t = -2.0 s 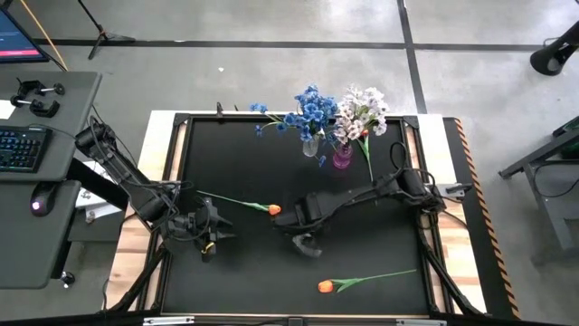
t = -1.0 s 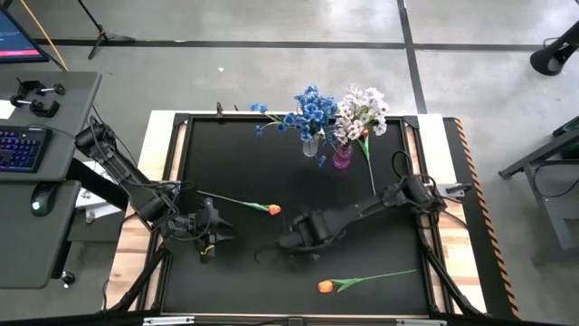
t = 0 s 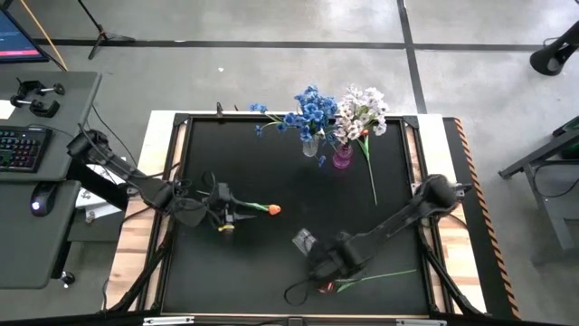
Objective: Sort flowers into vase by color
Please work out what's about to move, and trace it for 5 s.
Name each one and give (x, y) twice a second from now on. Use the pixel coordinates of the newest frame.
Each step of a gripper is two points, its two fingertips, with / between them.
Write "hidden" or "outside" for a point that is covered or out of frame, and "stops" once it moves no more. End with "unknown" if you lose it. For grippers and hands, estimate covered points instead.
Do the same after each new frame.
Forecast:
small clear ribbed glass vase: (306, 242) (305, 241) (305, 241) (298, 247) (290, 259) (287, 271) (285, 276) (286, 270) (286, 266) stops
orange tulip with green stem: (242, 203) (242, 203) (241, 203) (238, 202) hidden (225, 199) stops
left gripper: (257, 216)/(254, 206) (275, 225)/(278, 215) (292, 235)/(301, 224) (292, 246)/(304, 237) (280, 252)/(292, 244) (269, 254)/(282, 244) (264, 260)/(277, 250) (275, 267)/(286, 256) (281, 267)/(292, 257) (280, 264)/(290, 255) (280, 262)/(289, 253)
right gripper: (306, 253)/(318, 241) (308, 253)/(320, 240) (311, 253)/(321, 239) (314, 256)/(322, 237) (310, 251)/(318, 233) (306, 266)/(311, 248) (296, 282)/(299, 264) (291, 279)/(295, 263) (292, 272)/(296, 256) (294, 266)/(298, 249) (295, 260)/(299, 243)

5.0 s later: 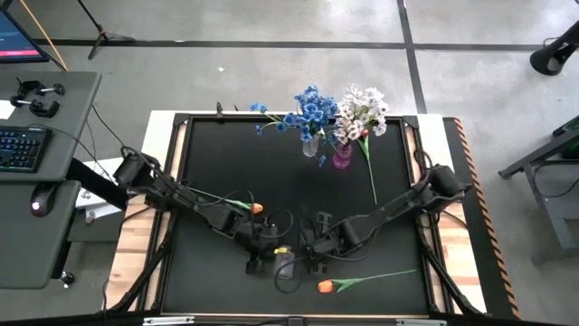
small clear ribbed glass vase: (285, 264) (295, 265) (306, 266) (310, 266) (311, 267) (311, 267) (311, 267) (312, 264) (258, 230) (237, 238) (226, 239)
left gripper: (280, 262)/(289, 253) (288, 270)/(296, 257) (296, 277)/(303, 262) (278, 259)/(290, 246) (254, 235)/(263, 227) (249, 234)/(257, 228) (254, 234)/(261, 229) (246, 206)/(247, 204) (201, 177)/(204, 173) (206, 173)/(208, 168) (208, 172)/(210, 168)
right gripper: (295, 260)/(299, 243) (306, 268)/(310, 250) (316, 276)/(320, 257) (316, 277)/(319, 257) (306, 270)/(318, 262) (303, 267)/(318, 263) (303, 265)/(318, 263) (304, 263)/(319, 260) (255, 236)/(257, 221) (233, 243)/(234, 228) (223, 244)/(223, 230)

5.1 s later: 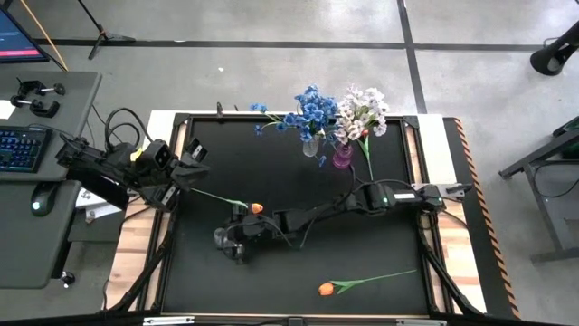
orange tulip with green stem: (362, 282) (362, 282) (362, 282) (362, 282) (362, 282) (362, 282) (362, 282) (362, 282) (362, 281) (333, 264) (260, 222)
left gripper: (208, 172)/(210, 168) (209, 172)/(211, 168) (211, 173)/(213, 169) (212, 173)/(214, 169) (215, 176)/(217, 172) (223, 179)/(225, 175) (226, 180)/(228, 176) (228, 180)/(229, 176) (228, 179)/(230, 175) (218, 175)/(220, 171) (193, 166)/(195, 162)
right gripper: (222, 244)/(222, 230) (223, 243)/(223, 228) (223, 246)/(223, 226) (234, 244)/(233, 222) (275, 229)/(275, 209) (325, 261)/(328, 241) (339, 283)/(342, 263) (343, 295)/(344, 276) (345, 291)/(345, 280) (320, 269)/(320, 265) (259, 227)/(259, 222)

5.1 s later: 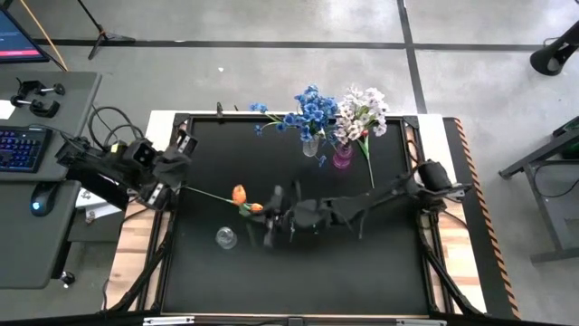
orange tulip with green stem: (245, 214) (231, 205) (222, 202) (221, 206) (228, 219) (233, 220) stops
left gripper: (188, 164)/(190, 160) (188, 164)/(190, 160) (188, 164)/(190, 160) (188, 164)/(190, 160) (187, 162)/(189, 158) (185, 158)/(187, 153) (220, 131)/(223, 123) (224, 163)/(228, 151) (228, 194)/(233, 179) (238, 201)/(241, 187) (242, 200)/(243, 193)
right gripper: (247, 218)/(247, 214) (232, 209)/(232, 204) (222, 205)/(222, 200) (221, 210)/(221, 206) (234, 217)/(235, 197) (257, 216)/(258, 195) (291, 234)/(291, 213) (304, 254)/(301, 234) (318, 275)/(311, 255) stops

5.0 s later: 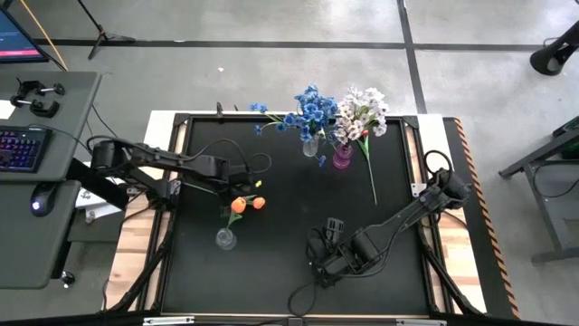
orange tulip with green stem: (227, 195) (228, 194) (228, 193) (222, 189) (203, 180) (185, 171) (202, 183) (211, 191) (215, 203) (216, 214) (216, 221)
left gripper: (242, 200)/(243, 193) (242, 198)/(244, 192) (243, 197)/(244, 191) (234, 192)/(234, 187) (209, 181)/(209, 177) (185, 171)/(184, 167) (201, 183)/(199, 178) (210, 191)/(209, 187) (214, 205)/(213, 200) (213, 218)/(215, 209) (207, 221)/(215, 209)
right gripper: (317, 272)/(310, 252) (316, 271)/(310, 251) (316, 271)/(310, 251) (316, 271)/(309, 251) (315, 270)/(309, 250) (315, 270)/(309, 250) (309, 264)/(305, 244) (309, 264)/(305, 244) (309, 264)/(304, 244) (308, 263)/(304, 243) (307, 260)/(303, 240)

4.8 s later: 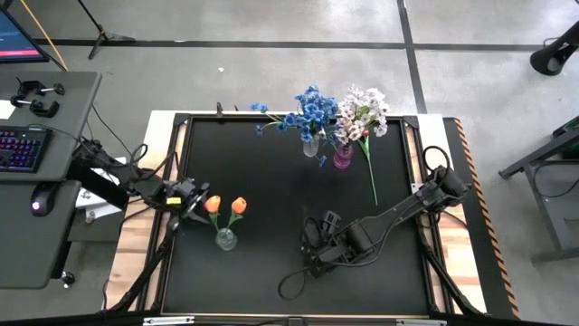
left gripper: (211, 224)/(215, 210) (202, 218)/(214, 206) (204, 177)/(210, 164) (222, 177)/(226, 164) (218, 152)/(219, 140) (231, 139)/(228, 129) (231, 135)/(226, 125) stops
right gripper: (307, 262)/(303, 242) (307, 256)/(304, 236) (309, 245)/(307, 225) (326, 209)/(324, 190) (366, 180)/(365, 161) (360, 156)/(361, 137) (356, 154)/(362, 137) (360, 168)/(364, 150) (370, 170)/(373, 153) (363, 161)/(370, 146) (361, 154)/(370, 141)

